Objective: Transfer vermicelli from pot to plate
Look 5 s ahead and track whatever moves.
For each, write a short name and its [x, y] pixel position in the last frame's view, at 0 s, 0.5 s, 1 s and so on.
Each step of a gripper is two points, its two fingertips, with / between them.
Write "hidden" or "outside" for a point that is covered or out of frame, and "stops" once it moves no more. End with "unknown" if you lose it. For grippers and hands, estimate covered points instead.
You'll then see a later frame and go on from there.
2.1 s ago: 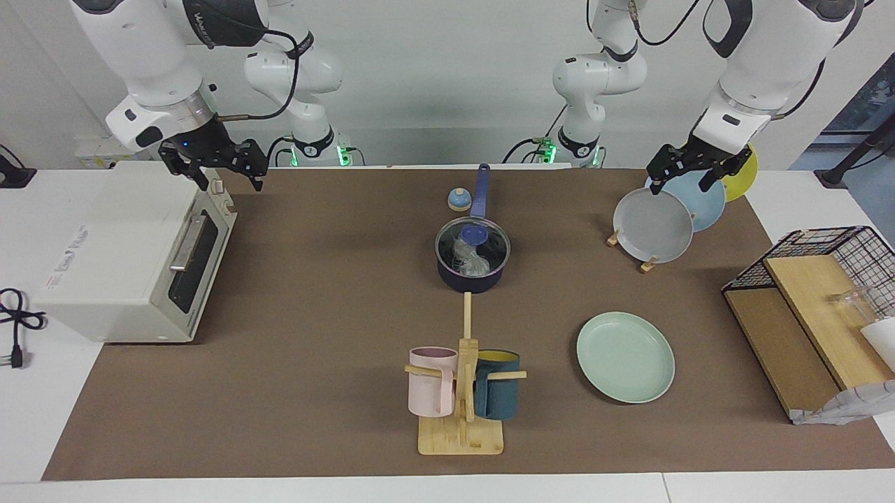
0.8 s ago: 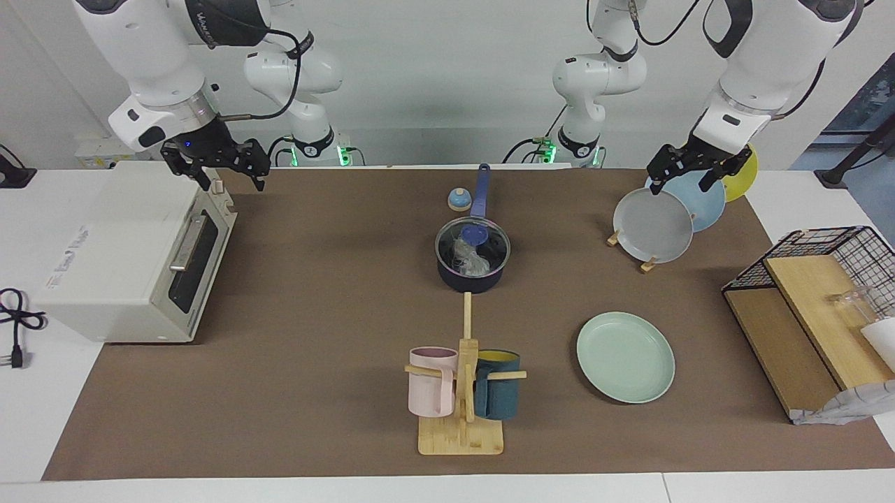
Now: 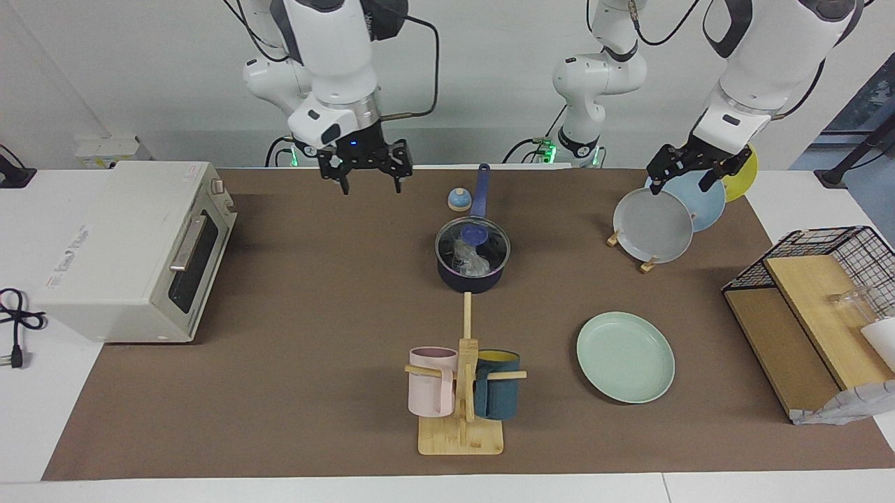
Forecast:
glass lid with blue knob: [473, 247] [473, 247] [473, 247] [473, 247] [473, 247] [473, 247] [470, 248] [461, 250] [401, 275] [341, 295] [312, 300]
robot's left gripper: [657, 191]/[703, 187] [657, 191]/[703, 187] [657, 191]/[703, 187] [657, 191]/[703, 187] [657, 191]/[703, 187] [657, 191]/[703, 187] [657, 191]/[703, 187] [656, 191]/[702, 187] [650, 191]/[695, 188] [565, 202]/[609, 199] [475, 220]/[515, 220]
robot's right gripper: [346, 192]/[393, 190] [453, 206]/[499, 207] [459, 226]/[499, 227] [454, 229]/[493, 230] [456, 233]/[493, 233] [458, 234]/[488, 234] [460, 235]/[487, 234] [453, 234]/[482, 232] [378, 265]/[408, 261] [307, 288]/[337, 283] [292, 292]/[320, 286]

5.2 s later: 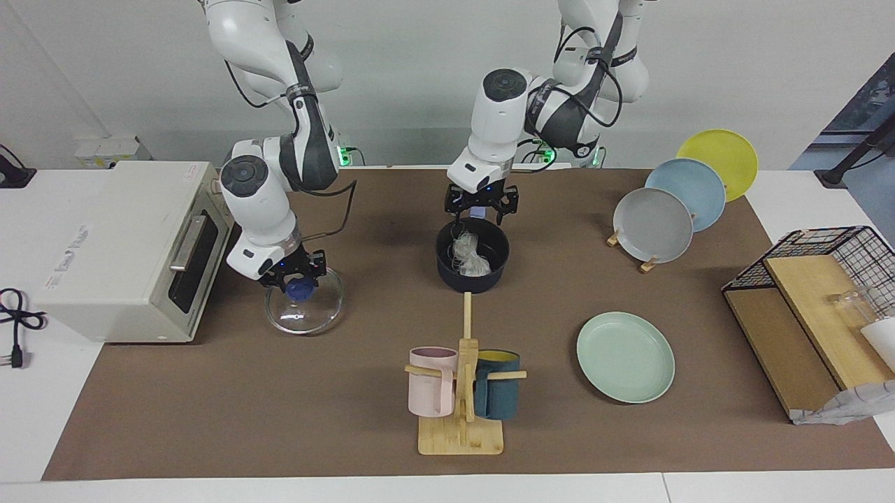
white vermicelli bundle: [471, 257] [471, 257] [471, 257] [471, 259] [478, 256] [539, 274] [620, 302] [633, 343] [626, 358] stops
robot's left gripper: [456, 225]/[494, 226] [450, 242]/[486, 242] [447, 251]/[482, 252] [457, 258]/[472, 259] [472, 248]/[478, 248] [529, 237]/[536, 237] [635, 277]/[642, 276] [630, 330]/[636, 330] [622, 344]/[629, 344] [624, 316]/[662, 316] [655, 226]/[701, 225]
robot's right gripper: [287, 290]/[315, 285] [275, 291]/[303, 284] [270, 291]/[307, 282] [245, 261]/[291, 252] [224, 197]/[274, 190] [219, 187]/[269, 182] [215, 194]/[264, 190] [211, 197]/[260, 193] [206, 193]/[256, 189] stops

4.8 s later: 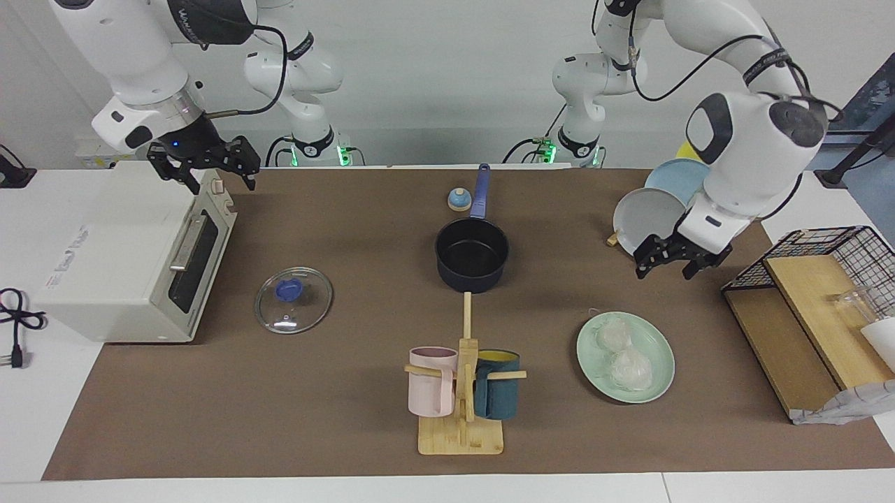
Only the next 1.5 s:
robot's left gripper: [649, 257]/[694, 257] [653, 196]/[699, 195] [650, 188]/[695, 185] [651, 185]/[697, 182]

